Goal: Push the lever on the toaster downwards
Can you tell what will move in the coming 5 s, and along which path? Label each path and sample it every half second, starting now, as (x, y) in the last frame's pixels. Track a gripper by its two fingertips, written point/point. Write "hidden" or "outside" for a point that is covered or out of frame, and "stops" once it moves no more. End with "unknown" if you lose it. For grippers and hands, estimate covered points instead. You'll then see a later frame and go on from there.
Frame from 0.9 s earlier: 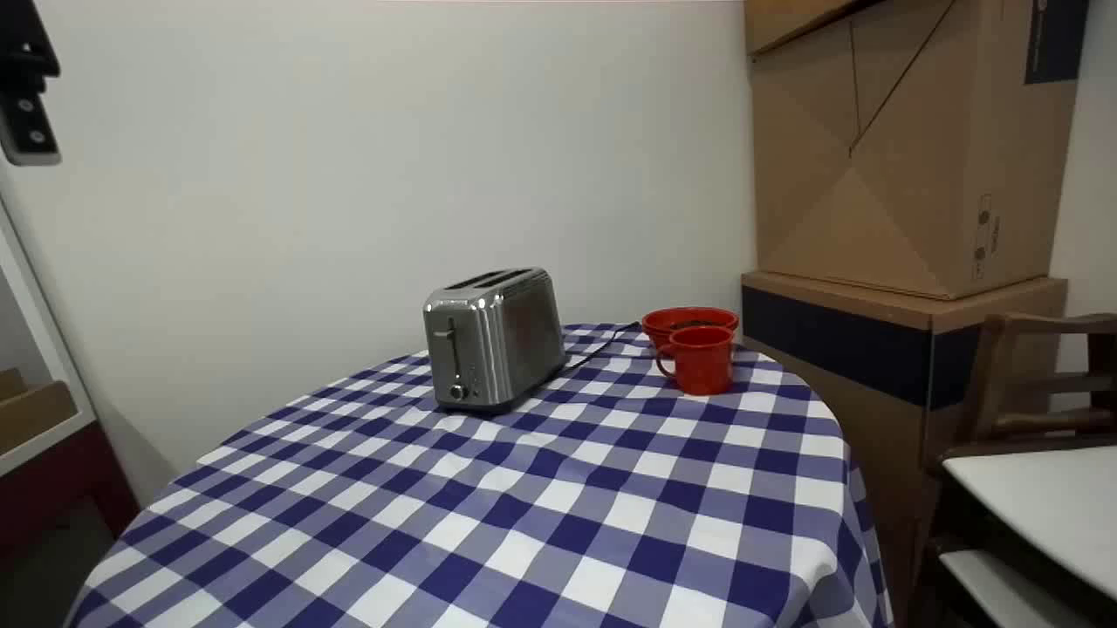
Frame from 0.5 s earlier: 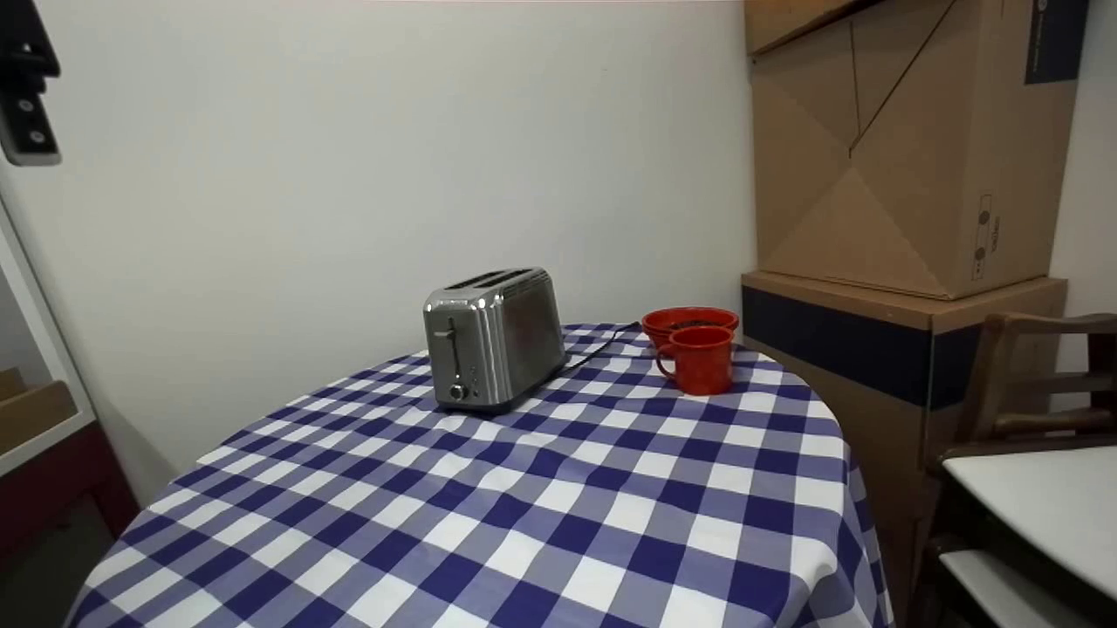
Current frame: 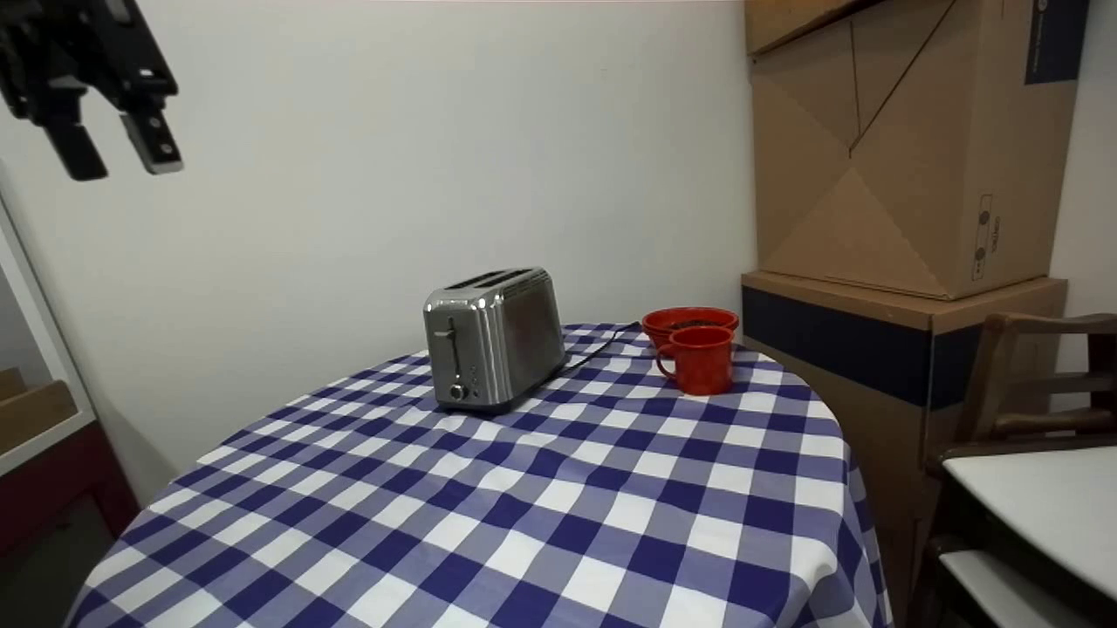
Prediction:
toaster lever: (443, 333) (443, 333) (443, 333) (443, 333) (444, 334) (446, 337) (449, 340) (454, 349) (463, 363) stops
gripper: (167, 171)/(100, 179) (337, 216)/(278, 217) (406, 244)/(353, 245) (428, 279)/(401, 280) (431, 297)/(431, 297) (440, 315)/(438, 315) (455, 335)/(453, 335) (464, 346)/(463, 347) (468, 360)/(468, 360) (441, 368)/(423, 365) (386, 350)/(339, 337)

